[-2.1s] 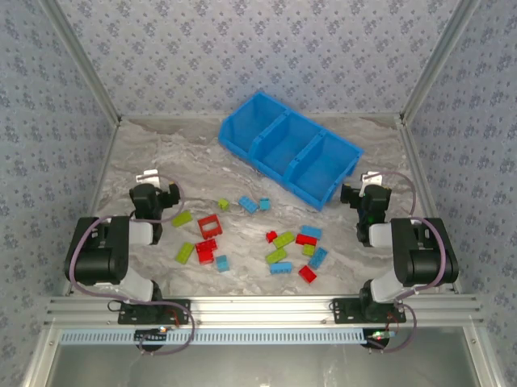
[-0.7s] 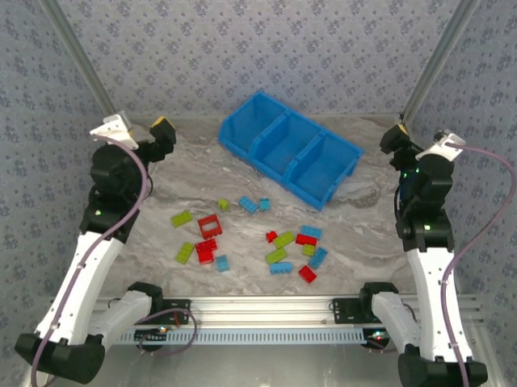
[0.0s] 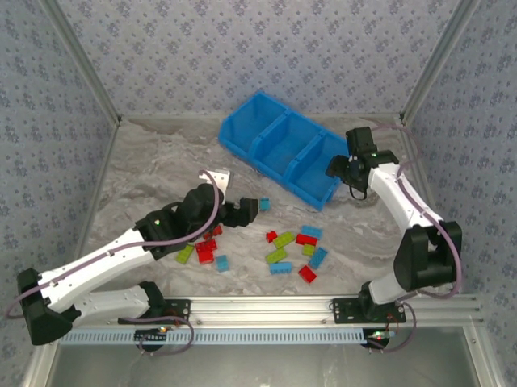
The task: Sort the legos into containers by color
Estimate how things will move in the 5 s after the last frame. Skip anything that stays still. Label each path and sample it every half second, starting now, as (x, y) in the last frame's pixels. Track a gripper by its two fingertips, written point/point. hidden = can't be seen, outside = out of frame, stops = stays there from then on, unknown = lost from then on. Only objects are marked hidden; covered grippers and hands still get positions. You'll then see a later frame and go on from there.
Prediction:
blue three-compartment bin: (289, 149) (289, 149) (276, 153) (262, 156) (250, 160) stops
red window frame brick: (210, 226) (210, 226) (210, 226) (210, 226) (210, 226) (210, 226) (210, 226) (211, 226) (213, 227) (218, 228) (221, 227)
robot's left gripper: (223, 195)/(252, 200) (230, 197)/(258, 203) (216, 197)/(246, 202) (201, 203)/(231, 204) (186, 208)/(218, 206) (154, 221)/(183, 208) (163, 208)/(192, 211) (166, 213)/(190, 224) (176, 215)/(195, 224) (180, 219)/(192, 224) (183, 221)/(189, 224)
robot's right gripper: (333, 172)/(353, 182) (333, 178)/(341, 181) (334, 173)/(338, 173) (317, 160)/(321, 159) (311, 158)/(325, 157) (292, 169)/(310, 163) (258, 217)/(273, 204) (256, 215)/(272, 202) (252, 215)/(268, 201) stops

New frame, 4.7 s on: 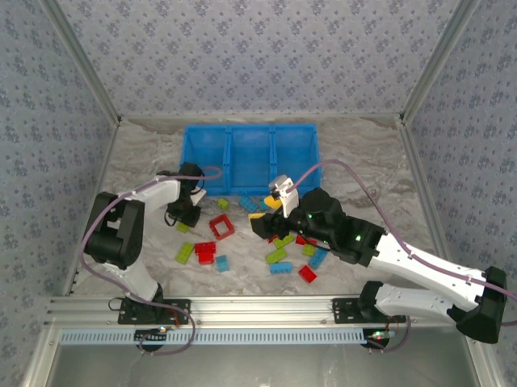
long green brick: (185, 224) (187, 201) (193, 183) (198, 175) (201, 178) stops
red window frame brick: (221, 227) (221, 227) (221, 227) (221, 227) (221, 227) (221, 227) (221, 227) (223, 226) (229, 222) (250, 205) (272, 189)
robot's left gripper: (183, 221)/(190, 224) (186, 197)/(193, 199) (196, 167)/(204, 168) (195, 175)/(202, 175) (194, 176)/(209, 176) (176, 165)/(196, 161) (188, 215)/(206, 215) (191, 217)/(209, 217) (192, 229)/(209, 229) (223, 202)/(243, 206) (260, 189)/(281, 194)
robot's right gripper: (250, 216)/(265, 202) (251, 214)/(267, 200) (239, 199)/(257, 186) (236, 198)/(255, 186) (233, 201)/(251, 189) (225, 211)/(238, 204) (223, 223)/(233, 218) (227, 223)/(231, 221) (233, 217)/(235, 216) (291, 172)/(292, 172) (307, 172)/(309, 172)

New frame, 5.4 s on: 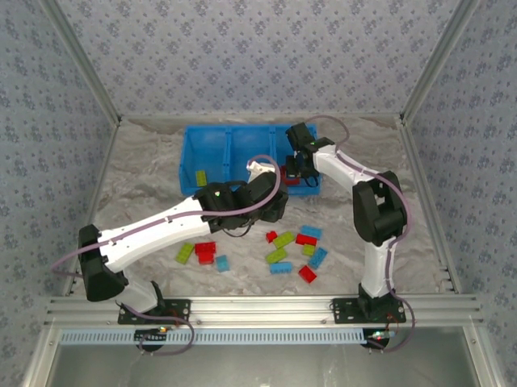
short blue brick: (222, 263) (222, 263) (222, 263) hidden hidden hidden hidden hidden (254, 176) hidden (254, 176)
robot's left gripper: (256, 198)/(277, 201) (246, 208)/(266, 209) (204, 254)/(225, 249) (213, 268)/(234, 262) (217, 270)/(228, 267) (232, 223)/(241, 220) (248, 177)/(256, 176) (250, 178)/(260, 177) (245, 175)/(261, 173) (247, 174)/(266, 174) (256, 246)/(273, 260)
robot's right gripper: (297, 172)/(299, 172) (292, 173)/(301, 174) (288, 154)/(307, 152) (277, 261)/(287, 245) (271, 260)/(281, 245) (276, 236)/(289, 222) (282, 196)/(301, 188) (285, 192)/(305, 186) (289, 194)/(309, 190) (297, 230)/(315, 227) (301, 275)/(323, 270)

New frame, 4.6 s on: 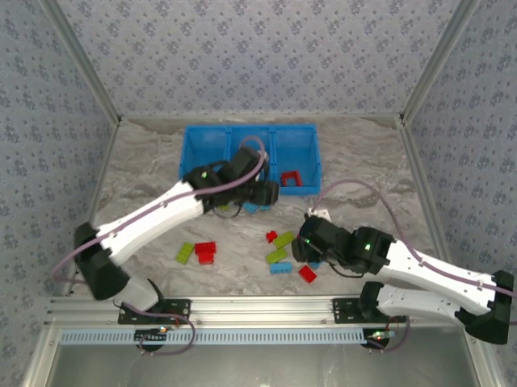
short red brick: (307, 274) hidden hidden hidden hidden hidden hidden hidden (282, 162) stops
robot's left gripper: (252, 188)/(272, 191) (260, 254)/(275, 269) (258, 256)/(274, 271) (256, 256)/(272, 270) (253, 248)/(271, 262) (240, 206)/(262, 211) (265, 169)/(287, 173) (278, 171)/(301, 177) (233, 193)/(256, 195) (165, 258)/(187, 249) (172, 266)/(190, 243)
robot's right gripper: (297, 246)/(316, 243) (303, 278)/(325, 273) (301, 275)/(319, 272) (300, 275)/(312, 272) (305, 253)/(314, 252) (293, 173)/(302, 173) (287, 159)/(295, 160) (282, 160)/(293, 161) (288, 138)/(301, 140) (240, 200)/(255, 192) (221, 246)/(233, 233)

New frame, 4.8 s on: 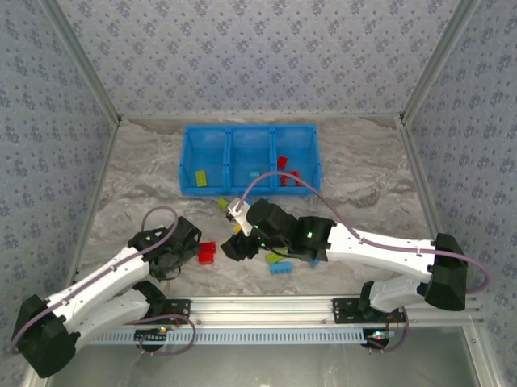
robot's left gripper: (166, 267)/(190, 248) (175, 268)/(190, 244) (180, 262)/(192, 243) (180, 232)/(189, 215) (200, 187)/(208, 171) (205, 182)/(210, 167) (207, 182)/(212, 163) (203, 178)/(210, 157) (184, 184)/(206, 172) (196, 218)/(218, 219) (199, 214)/(220, 216)
robot's right gripper: (224, 244)/(236, 230) (221, 246)/(233, 232) (222, 248)/(234, 234) (226, 238)/(240, 225) (231, 189)/(247, 179) (236, 175)/(253, 166) (231, 182)/(247, 173) (235, 184)/(251, 176) (240, 211)/(254, 204) (243, 208)/(257, 201) (245, 208)/(255, 203)

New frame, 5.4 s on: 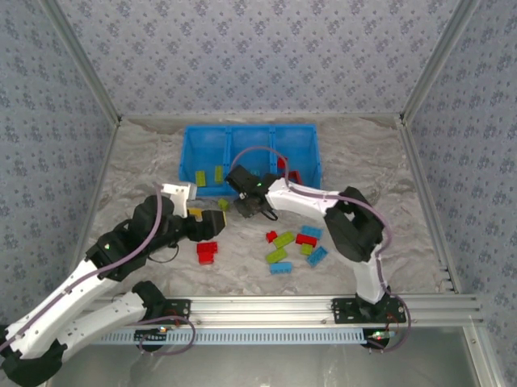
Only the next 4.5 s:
robot's left gripper: (203, 213)/(224, 214) (216, 186)/(241, 188) (217, 184)/(242, 185) (215, 187)/(241, 189) (210, 202)/(236, 201) (209, 216)/(232, 208) (212, 207)/(231, 199) (218, 206)/(225, 203) (201, 199)/(207, 196) (195, 160)/(201, 158)
robot's right gripper: (247, 207)/(254, 203) (244, 166)/(252, 164) (238, 170)/(247, 168) (239, 168)/(251, 167) (257, 169)/(270, 166) (251, 244)/(263, 231) (248, 241)/(262, 228) (249, 239)/(263, 226) (240, 235)/(253, 220) (204, 209)/(220, 195)

